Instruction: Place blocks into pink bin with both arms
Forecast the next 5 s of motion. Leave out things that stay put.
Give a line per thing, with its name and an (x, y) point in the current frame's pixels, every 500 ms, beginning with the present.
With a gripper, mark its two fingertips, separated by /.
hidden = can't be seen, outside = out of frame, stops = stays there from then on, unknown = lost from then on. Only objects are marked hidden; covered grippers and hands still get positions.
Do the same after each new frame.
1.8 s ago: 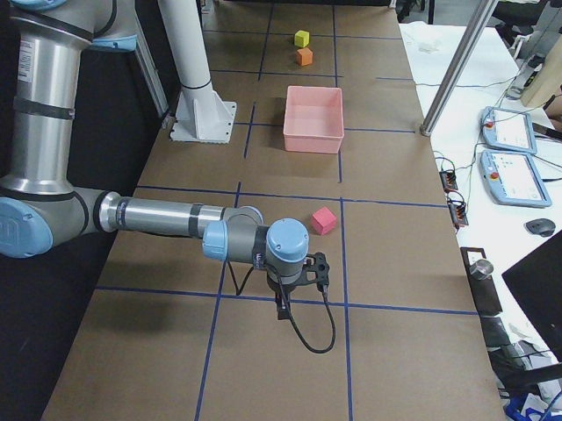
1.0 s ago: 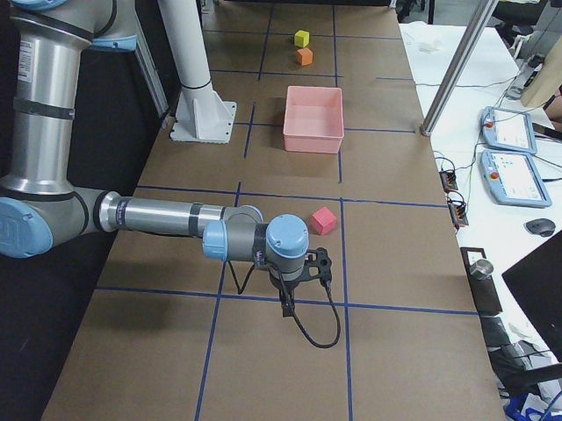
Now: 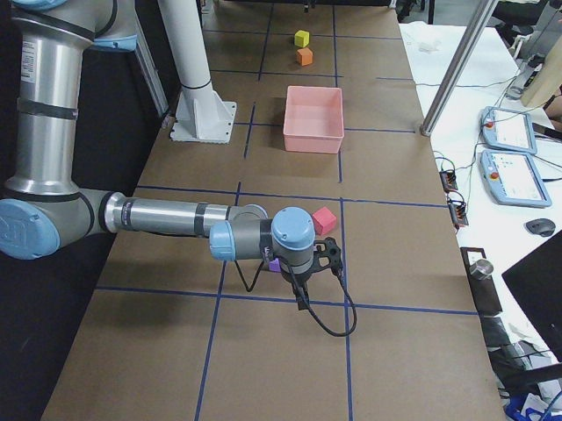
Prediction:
yellow block: (302, 39) (302, 39) (302, 39) (304, 38) (309, 35) (314, 33) (317, 46) (318, 62) (315, 84) (313, 106) (312, 111)
robot's left gripper: (311, 6)/(305, 11) (311, 18)/(304, 23) (307, 27)/(300, 33) (304, 32)/(297, 38) (304, 36)/(300, 40) (316, 28)/(312, 32) (327, 29)/(325, 34) (312, 65)/(311, 70) (304, 75)/(304, 82) (307, 73)/(308, 83) (307, 70)/(306, 80)
robot's right gripper: (295, 271)/(302, 302) (296, 271)/(303, 301) (295, 272)/(302, 302) (295, 273)/(301, 304) (294, 273)/(301, 304) (295, 271)/(302, 302) (295, 269)/(302, 300) (296, 269)/(303, 299) (296, 268)/(304, 298) (308, 253)/(318, 281) (323, 217)/(339, 240)

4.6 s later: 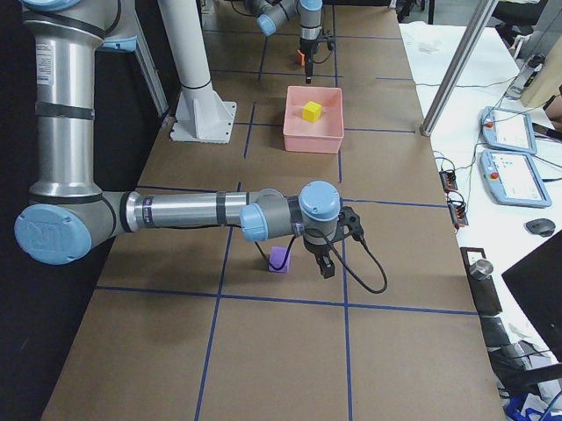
red block: hidden hidden (324, 220) (324, 220) (325, 219) (323, 206) (317, 172) (311, 138) (309, 119) (312, 125) (316, 131)
robot's left gripper: (307, 72)/(308, 83) (307, 69)/(306, 79) (308, 68)/(308, 78) (309, 67)/(308, 78) (309, 67)/(308, 77) (317, 56)/(314, 66) (323, 37)/(316, 46) (317, 31)/(309, 40) (315, 30)/(306, 39) (317, 36)/(306, 43) (317, 41)/(305, 47)
robot's right gripper: (312, 244)/(324, 272) (324, 208)/(341, 229) (317, 201)/(333, 219) (314, 209)/(330, 226) (316, 212)/(330, 228) (321, 203)/(330, 215) (323, 171)/(328, 184) (316, 125)/(315, 137) (308, 104)/(304, 117) stops

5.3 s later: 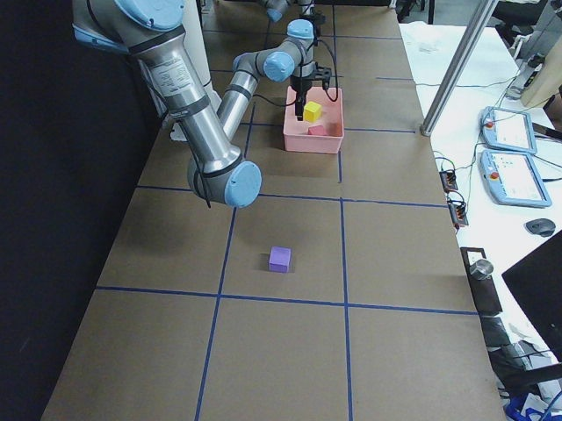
orange block: hidden hidden hidden hidden hidden (315, 82) (314, 101) (313, 125) stops
robot's left gripper: (314, 45)/(302, 50) (309, 52)/(297, 57) (307, 55)/(299, 58) (322, 48)/(315, 52) (326, 55)/(323, 60) (317, 75)/(317, 82) (315, 79)/(315, 91) stops
robot's right gripper: (303, 104)/(300, 120) (303, 106)/(300, 122) (303, 107)/(301, 122) (310, 117)/(312, 134) (316, 150)/(326, 169) (303, 187)/(317, 208) (285, 211)/(298, 234) (277, 224)/(285, 249) (282, 236)/(284, 262) (280, 246)/(280, 271) (276, 249)/(277, 272)

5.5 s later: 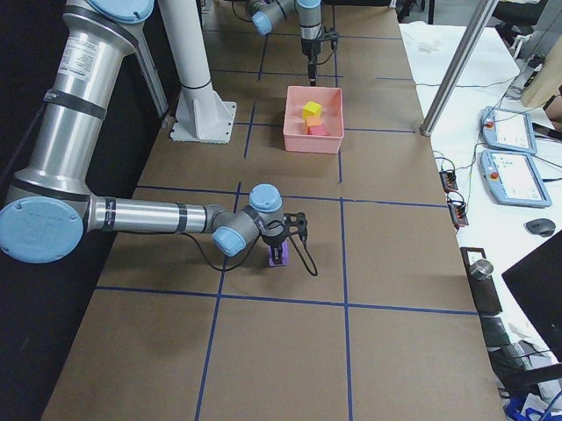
purple block: (278, 253) (297, 207) (308, 164) (306, 127) (302, 118) (299, 120) stops
robot's left gripper: (315, 73)/(314, 85) (328, 42)/(323, 54) (339, 4)/(332, 14) outside outside outside outside outside outside outside outside
robot's right gripper: (279, 244)/(280, 260) (294, 206)/(296, 221) (312, 153)/(314, 166) (309, 117)/(309, 128) (302, 100)/(300, 110) (303, 95)/(301, 105) (306, 96)/(304, 109) (321, 113)/(323, 129) (337, 151)/(345, 169) (327, 209)/(340, 232) (298, 253)/(307, 281)

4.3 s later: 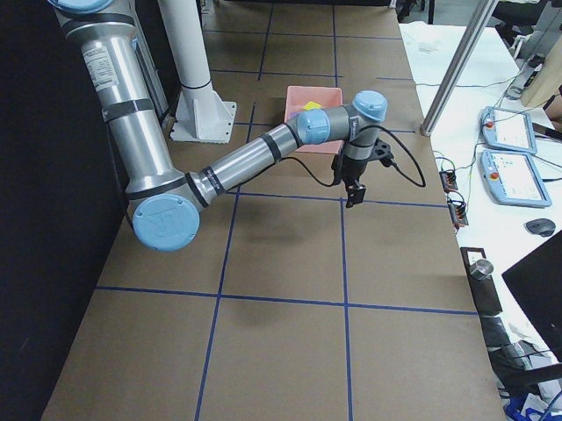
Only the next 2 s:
robot's right gripper: (335, 186)/(348, 207) (308, 240)/(320, 266) (292, 259)/(299, 288) stops

